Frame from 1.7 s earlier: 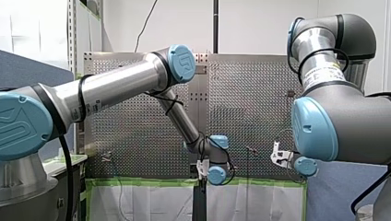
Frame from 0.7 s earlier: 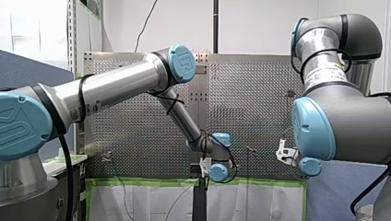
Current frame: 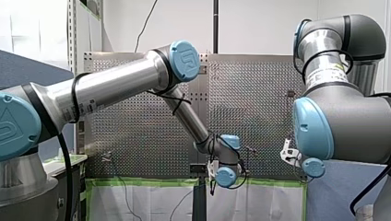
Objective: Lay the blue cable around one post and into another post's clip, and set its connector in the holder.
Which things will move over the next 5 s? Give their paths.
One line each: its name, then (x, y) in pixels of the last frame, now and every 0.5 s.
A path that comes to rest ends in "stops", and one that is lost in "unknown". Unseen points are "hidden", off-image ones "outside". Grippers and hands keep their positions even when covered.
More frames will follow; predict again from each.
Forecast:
blue cable: (191, 190) (192, 189) (193, 186) (191, 183) (190, 183) (191, 185) (192, 184) stops
robot's left gripper: (240, 164) (247, 167) (244, 158) (239, 153) (240, 154) (237, 160) (245, 157) (246, 155) (242, 155) (242, 153) (243, 158)
robot's right gripper: (301, 154) (308, 160) (304, 155) (296, 150) (297, 150) (296, 152) (293, 145) (300, 142) (302, 141) (297, 140) (296, 140)

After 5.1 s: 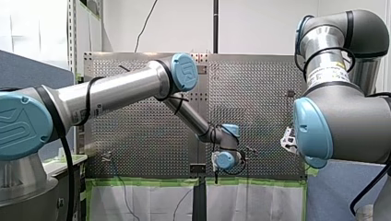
blue cable: (193, 188) (192, 184) (192, 183) (191, 182) (193, 186) (198, 204) (198, 207) (197, 207) (197, 210) stops
robot's left gripper: (243, 157) (240, 154) (237, 152) (236, 154) (234, 155) (237, 157) (238, 151) (234, 163) (231, 172) (235, 170) (237, 176)
robot's right gripper: (296, 140) (295, 139) (297, 138) (302, 137) (303, 136) (300, 137) (296, 141) (294, 141) stops

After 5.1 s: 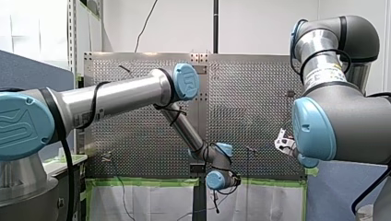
blue cable: (197, 211) (197, 211) (197, 211) (196, 211) (195, 211) (189, 197) (185, 186) (184, 178) (180, 172) (176, 165) (173, 157)
robot's left gripper: (238, 178) (235, 185) (236, 186) (240, 169) (237, 164) (226, 155) (221, 142) (213, 131) (201, 126) (188, 121) (182, 118)

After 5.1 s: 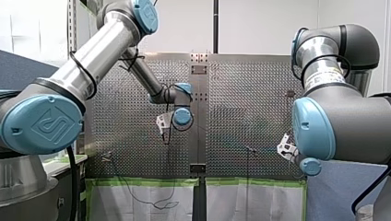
blue cable: (173, 155) (170, 147) (170, 134) (170, 121) (171, 111) (171, 104) (169, 96) (167, 91) (167, 93) (167, 96) (166, 98)
robot's left gripper: (180, 118) (171, 106) (165, 87) (159, 74) (153, 62) (146, 47) (136, 31) (126, 15) (127, 26) (124, 32) (118, 35)

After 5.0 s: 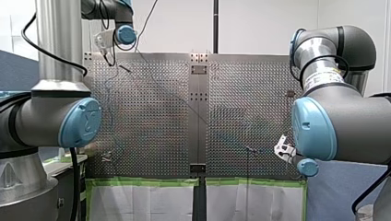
blue cable: (166, 98) (165, 102) (163, 108) (162, 111) (161, 112) (161, 113) (161, 114) stops
robot's left gripper: (118, 35) (114, 44) (108, 51) (107, 57) (108, 68) (112, 72) (115, 85) (113, 89) (113, 97) (120, 108) (127, 115)

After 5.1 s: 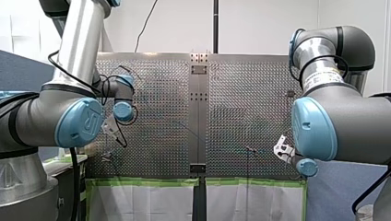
blue cable: (162, 117) (163, 117) (164, 117) (164, 116) (164, 115) (164, 116) (166, 117) (170, 120) (179, 137) (185, 183) (189, 217)
robot's left gripper: (127, 116) (130, 123) (147, 129) (151, 126) (154, 123) (161, 132) (160, 139) (164, 131) (166, 124) stops
robot's right gripper: (288, 150) (287, 150) (287, 150) (287, 150) (287, 150) (289, 150) (292, 138) (291, 123) (286, 111) (284, 97) (285, 83)

